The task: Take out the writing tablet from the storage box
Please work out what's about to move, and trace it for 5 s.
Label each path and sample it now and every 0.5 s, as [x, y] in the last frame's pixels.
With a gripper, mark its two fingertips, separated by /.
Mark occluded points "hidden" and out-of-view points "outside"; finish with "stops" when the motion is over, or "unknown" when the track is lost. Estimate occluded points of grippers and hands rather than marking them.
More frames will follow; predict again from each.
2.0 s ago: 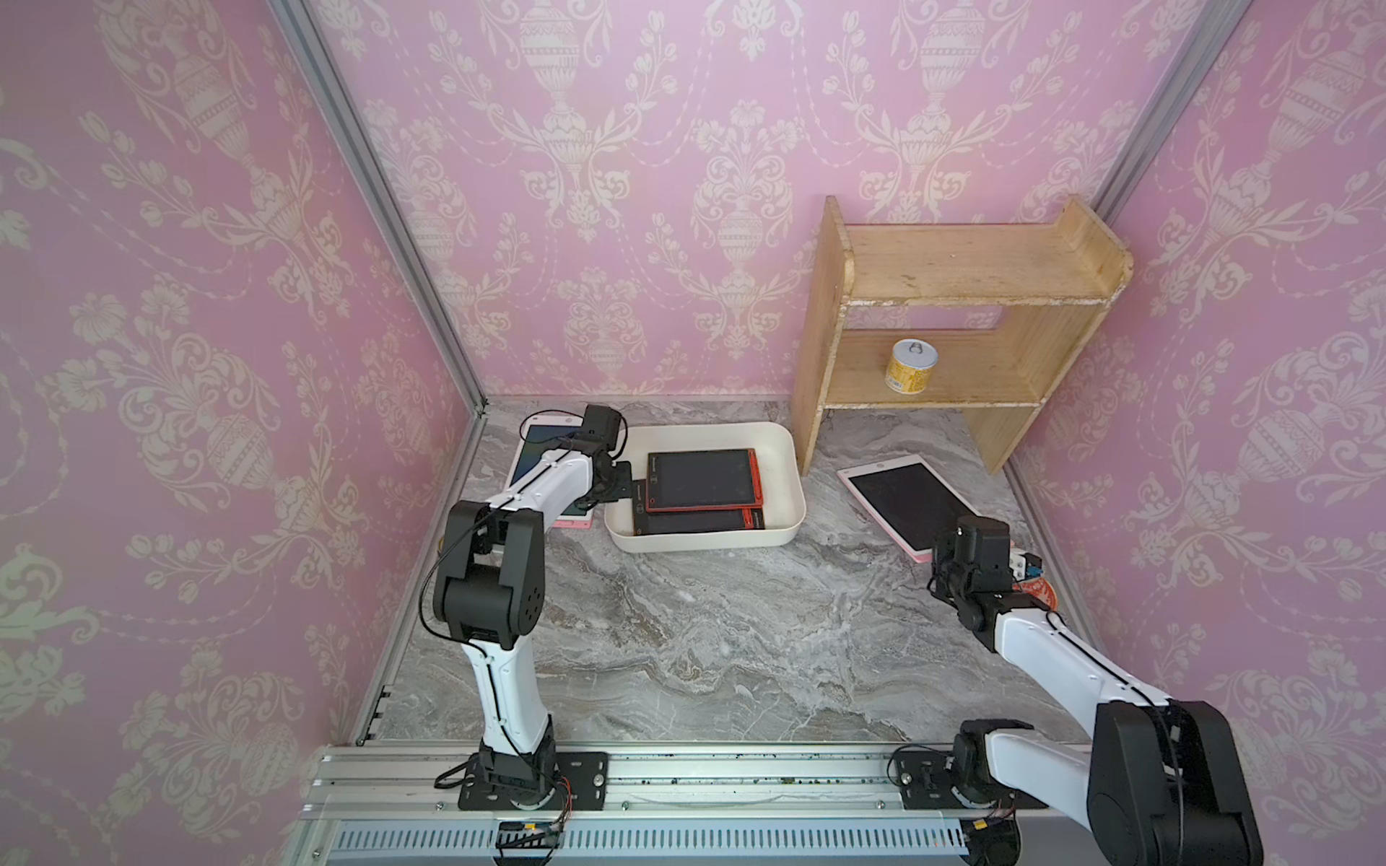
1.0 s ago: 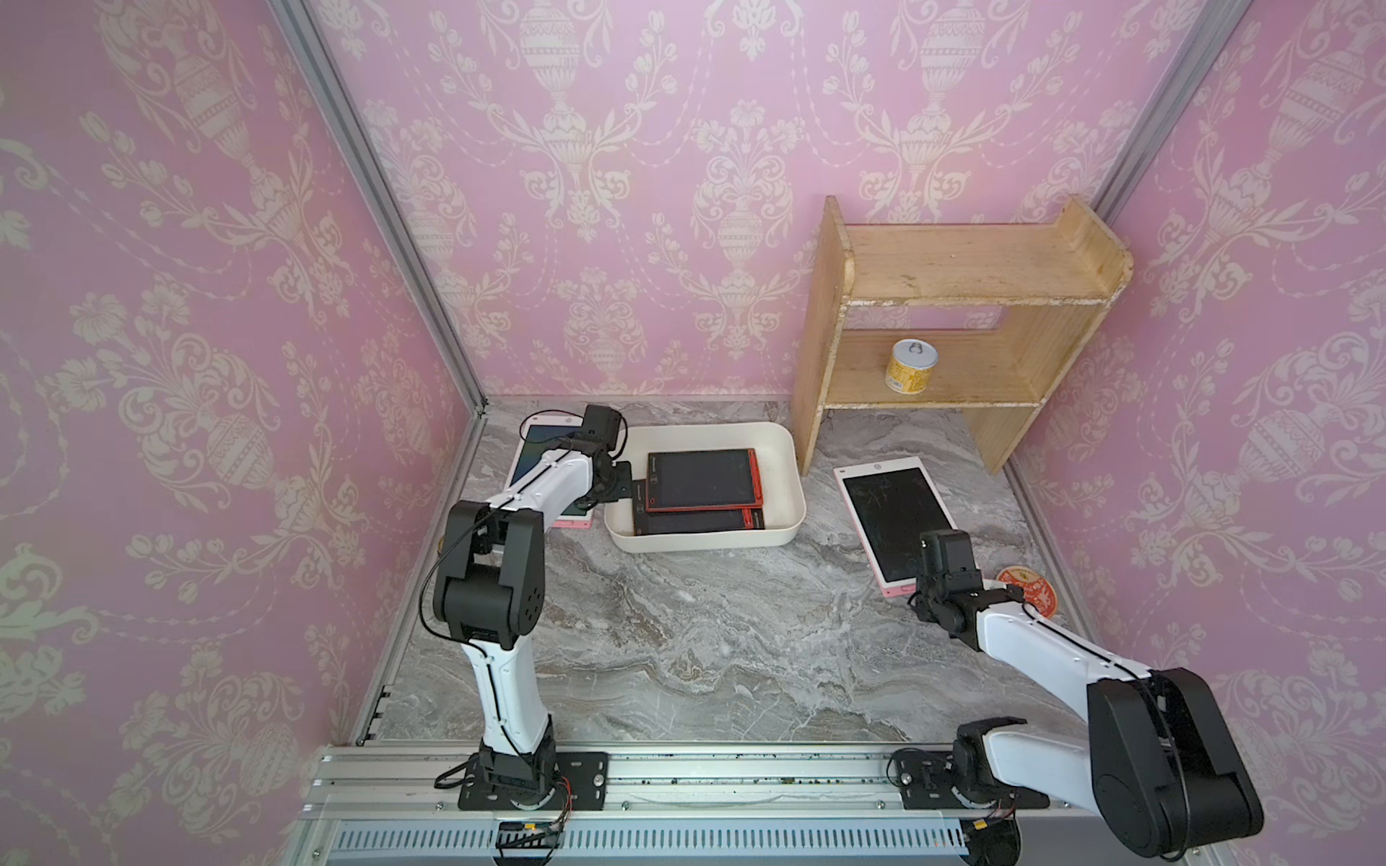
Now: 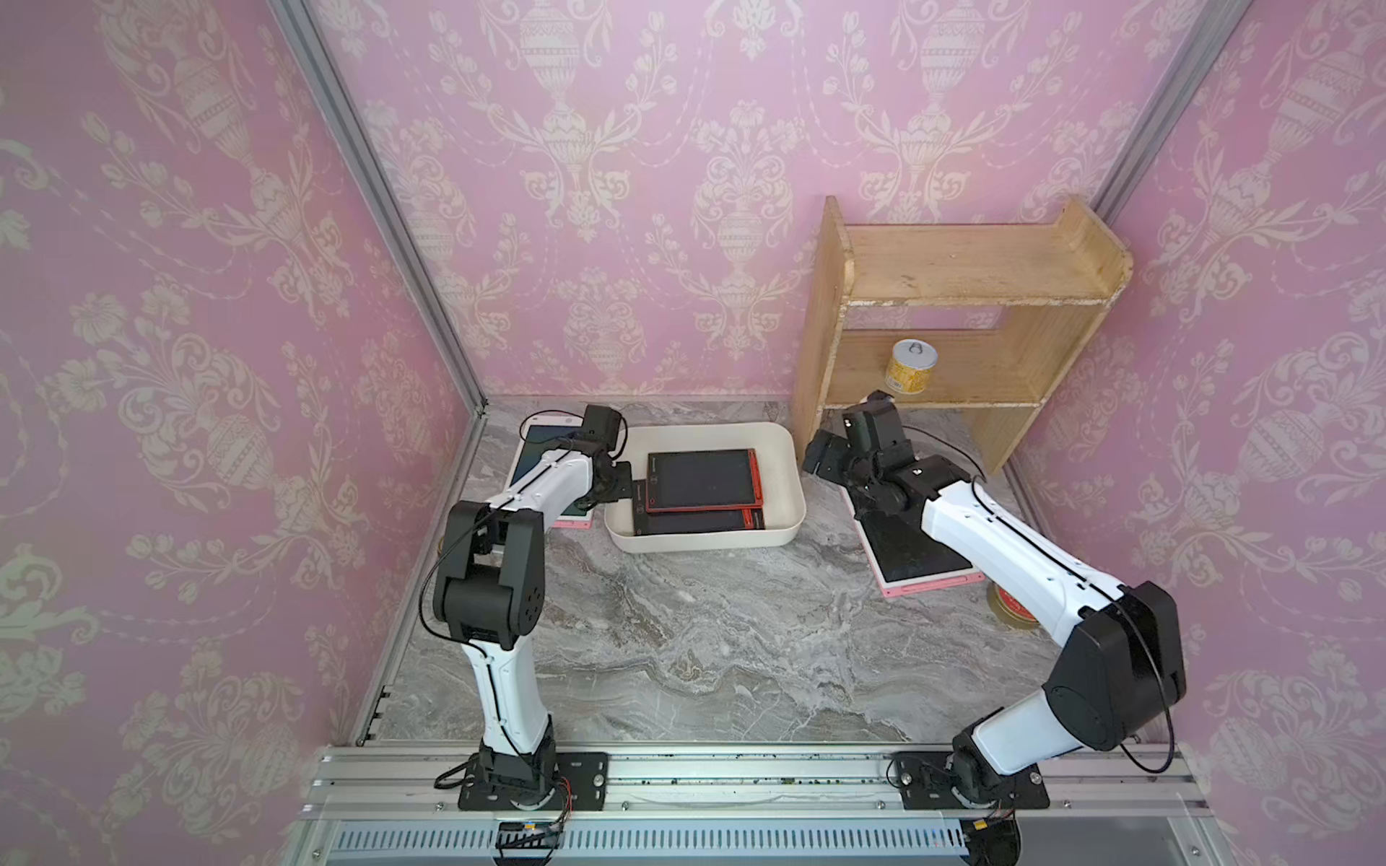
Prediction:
robot's left gripper: [609, 492]/[612, 491] [609, 492]/[612, 492] [608, 493]/[611, 493] [608, 493]/[611, 493] [609, 493]/[612, 493] [609, 493]/[612, 493] [608, 494]/[612, 494] [587, 481]/[621, 478] [609, 473]/[660, 464] [617, 481]/[667, 471] [619, 496]/[667, 487]
robot's right gripper: [808, 448]/[855, 466] [725, 471]/[769, 468] [717, 479]/[760, 474] [729, 483]/[771, 482] [719, 491]/[757, 492] [709, 481]/[746, 482] [713, 478]/[752, 479] [739, 463]/[776, 460] [784, 487]/[812, 484] [787, 489]/[810, 486] [790, 497]/[803, 495]

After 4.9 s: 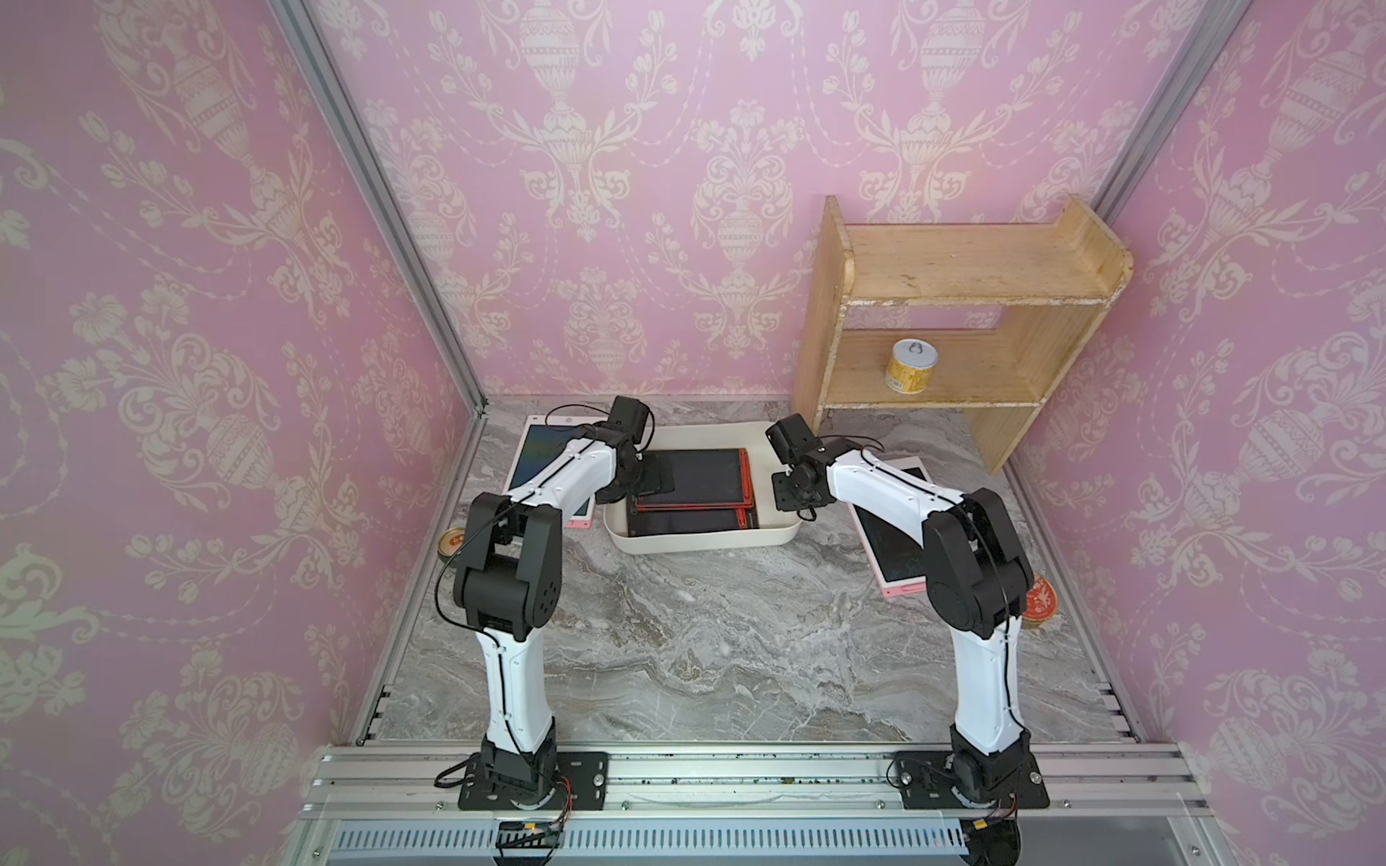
red-framed writing tablet: [693, 476] [693, 476] [693, 476] [704, 475] [721, 474] [721, 474] [725, 476] [730, 476] stops
red-framed writing tablet: [697, 483] [697, 483] [697, 483] [703, 481] [713, 478] [713, 478] [716, 478] stops
robot's left gripper: [618, 494]/[666, 485] [623, 495]/[670, 488] [628, 497]/[675, 489] [652, 493]/[697, 481] [670, 489]/[713, 475] [658, 488]/[704, 480] [663, 490]/[708, 482] [676, 489]/[720, 480] [676, 489]/[721, 483] [681, 489]/[725, 479] [685, 478]/[728, 462]

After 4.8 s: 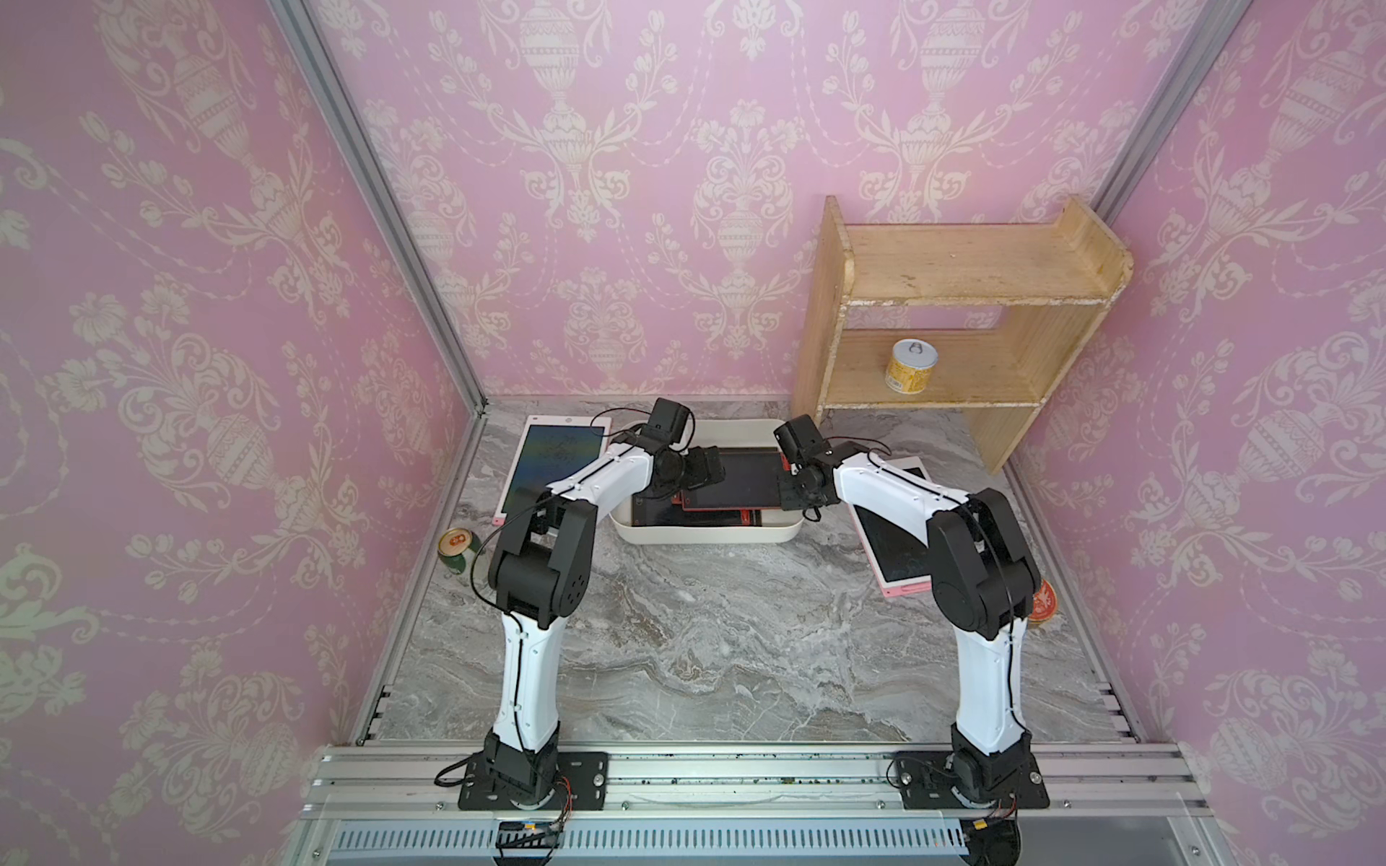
red-framed writing tablet: [736, 476] [742, 471] [747, 465] [749, 460] [751, 456] [753, 453] [739, 445] [696, 437] [632, 441] [533, 481] [500, 533]
robot's left gripper: [683, 488]/[726, 473] [690, 465]/[732, 448] [715, 470]/[756, 456] [705, 457]/[745, 451] [708, 457]/[724, 455] [719, 445]/[722, 445] [708, 441]/[711, 440] [683, 432]/[686, 430] [611, 466]/[613, 464] [527, 523]/[529, 519] [498, 570]/[499, 566]

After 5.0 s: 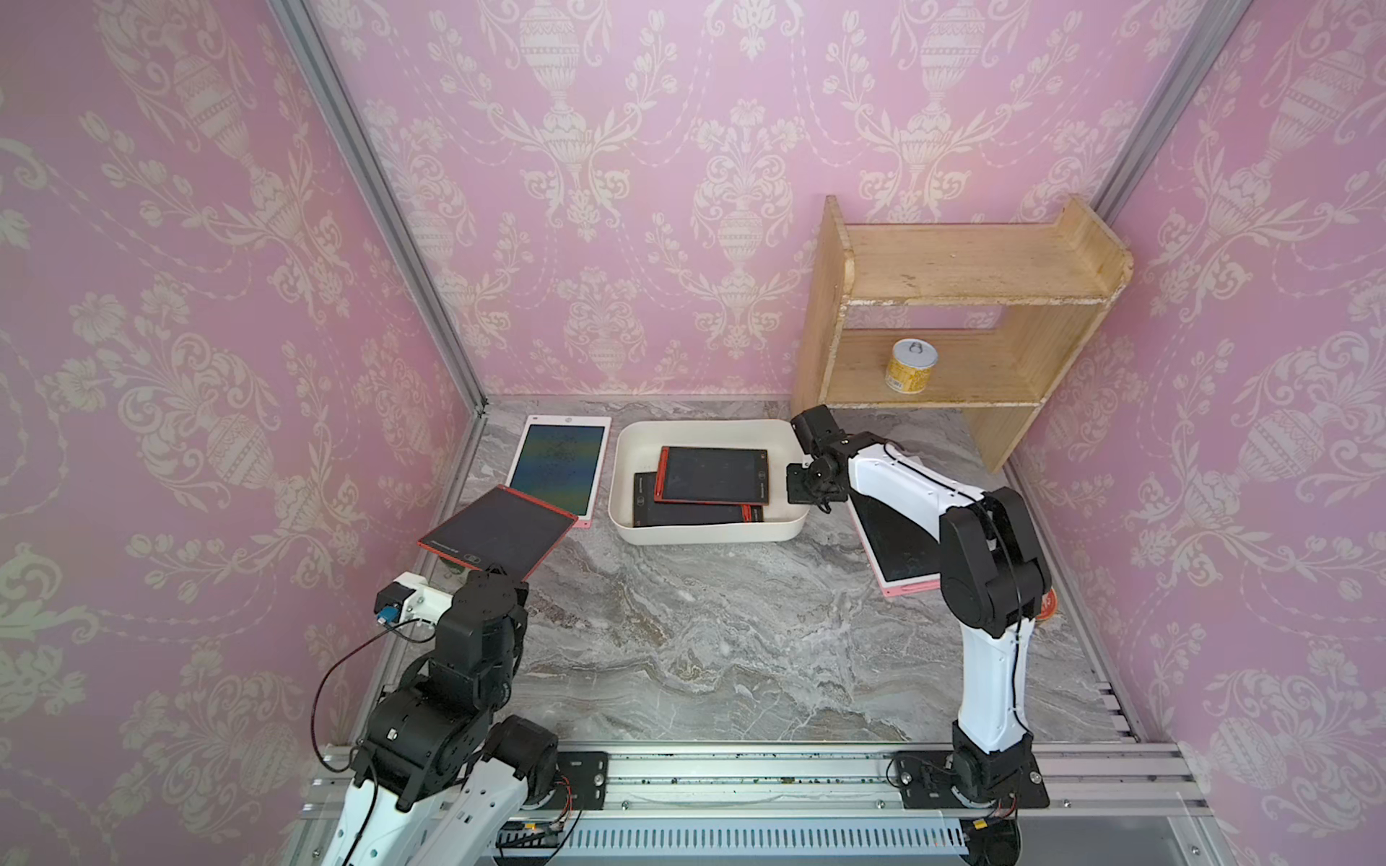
red-framed writing tablet: [500, 533] [512, 559] [519, 580] [522, 589] [533, 598] stops
robot's left gripper: [498, 570]/[499, 566] [514, 593]/[515, 589] [518, 610]/[519, 606] [516, 628]/[519, 616] [512, 650]/[518, 627] [510, 660]/[517, 635] [505, 655]/[518, 620] [506, 581]/[547, 535] [541, 510]/[597, 488] [578, 503]/[629, 496] [598, 498]/[627, 495]
robot's right gripper: [803, 494]/[804, 494] [804, 494]/[805, 494] [804, 494]/[805, 494] [804, 494]/[805, 494] [804, 494]/[805, 494] [804, 494]/[805, 494] [804, 495]/[805, 495] [801, 475]/[822, 476] [752, 463]/[804, 462] [724, 480]/[773, 479] [739, 479]/[783, 479]

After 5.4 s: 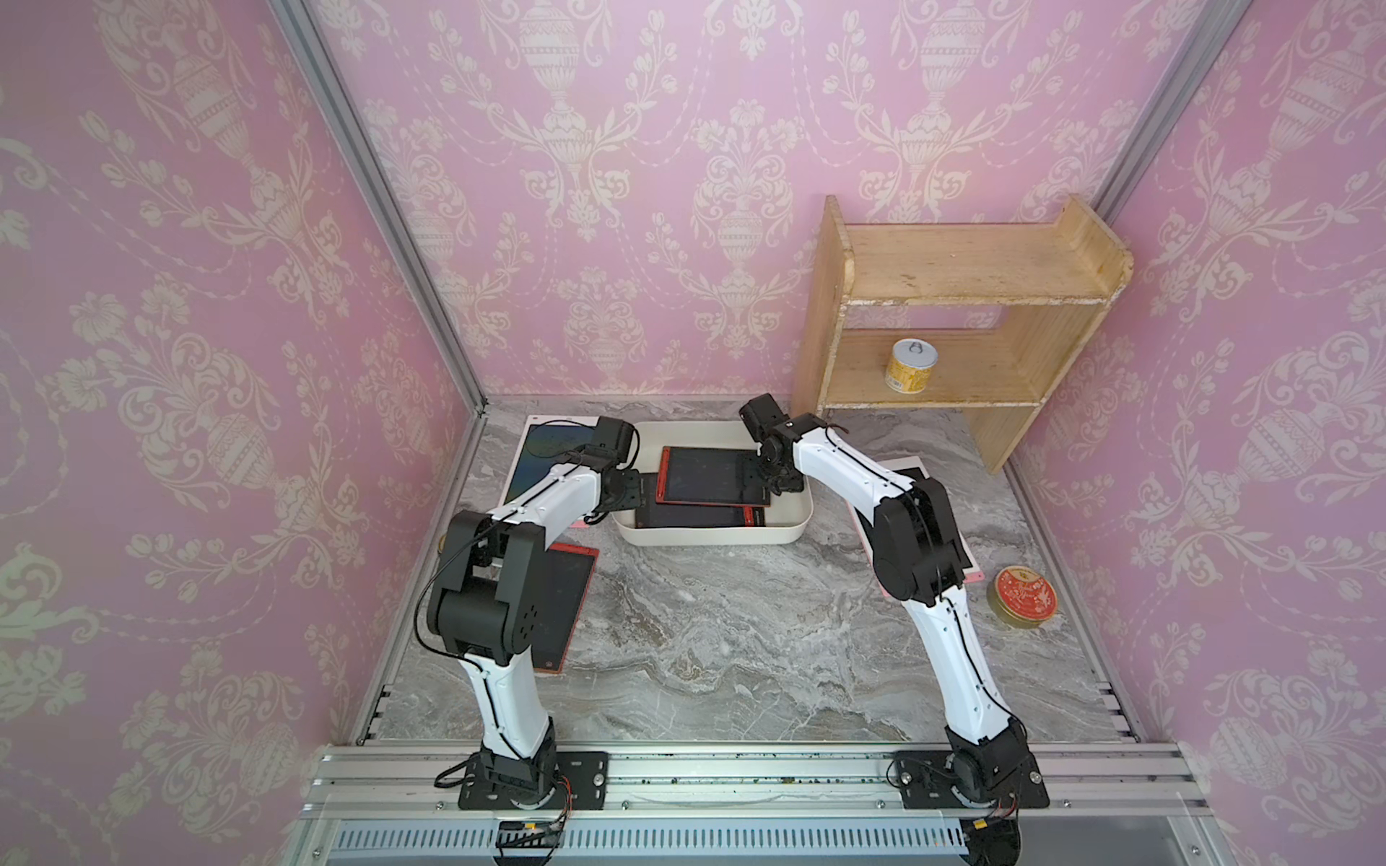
red-framed writing tablet: [713, 476] [701, 476] [686, 476] [680, 475] [676, 469] [680, 471] [684, 474] [684, 474] [681, 474] [677, 472] [674, 465]
robot's right gripper: [743, 483]/[781, 485] [728, 481]/[761, 484] [710, 480]/[740, 484] [705, 476]/[733, 482] [706, 466]/[732, 476] [702, 447]/[726, 458] [694, 453]/[729, 461] [710, 483]/[746, 488] [702, 475]/[736, 479] [699, 473]/[731, 477] [698, 455]/[729, 464]

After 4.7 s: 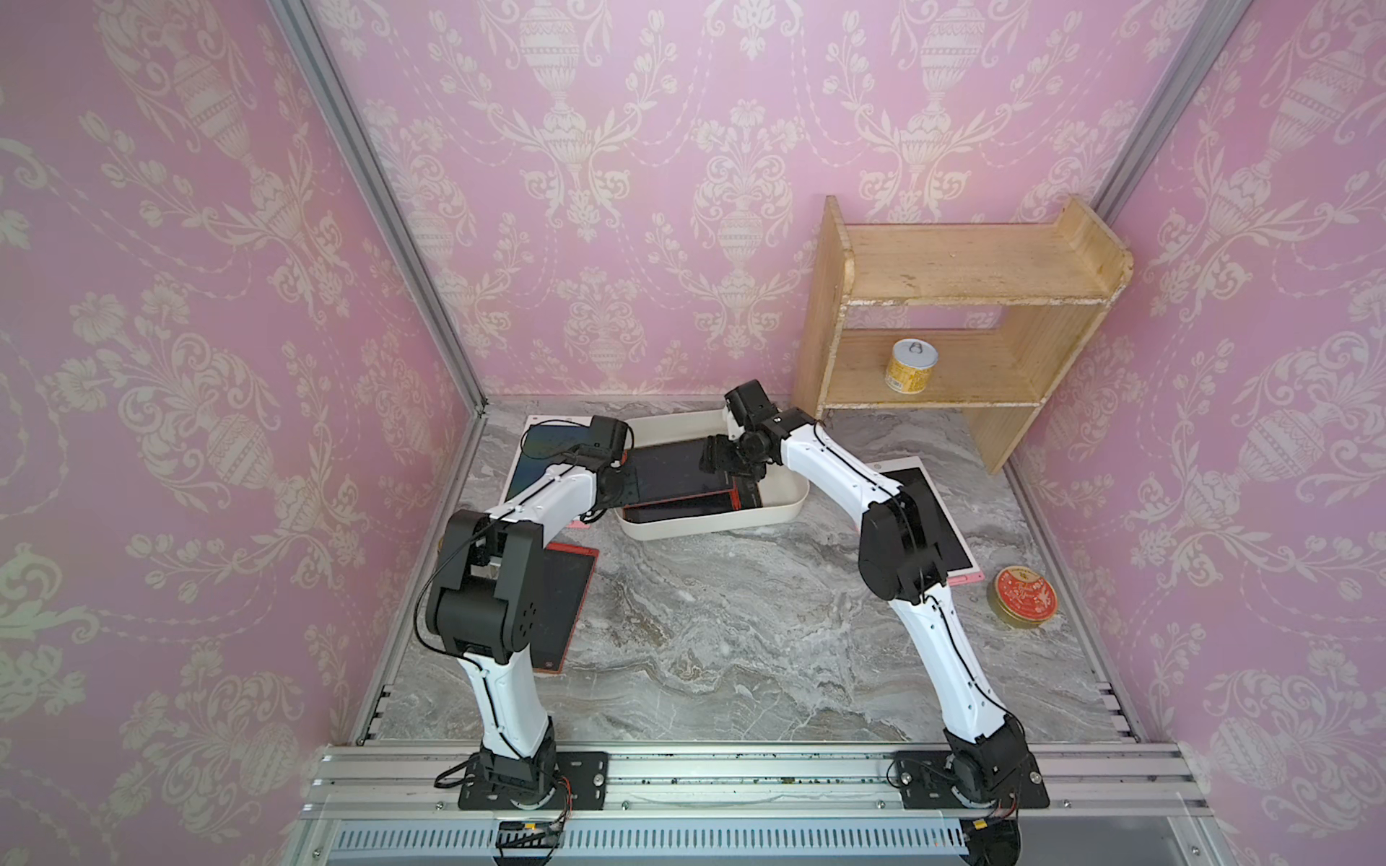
red-framed writing tablet: [676, 470] [673, 462] [669, 455] [670, 452] [674, 450] [678, 449] [686, 444] [693, 448] [713, 465] [768, 503] [822, 542]
robot's left gripper: [617, 494]/[619, 494] [616, 494]/[619, 494] [616, 494]/[619, 494] [616, 494]/[619, 493] [616, 494]/[619, 494] [615, 504]/[621, 503] [611, 503]/[624, 501] [603, 491]/[634, 486] [584, 475]/[636, 462] [578, 485]/[633, 473] [580, 495]/[634, 483]
robot's right gripper: [698, 466]/[730, 470] [694, 453]/[722, 463] [682, 442]/[701, 451] [691, 440]/[697, 443] [695, 446]/[697, 447] [699, 448]/[701, 449] [709, 440]/[711, 441] [716, 448]/[718, 449] [737, 480]/[738, 482] [797, 555]/[799, 557] [856, 599]/[858, 600]

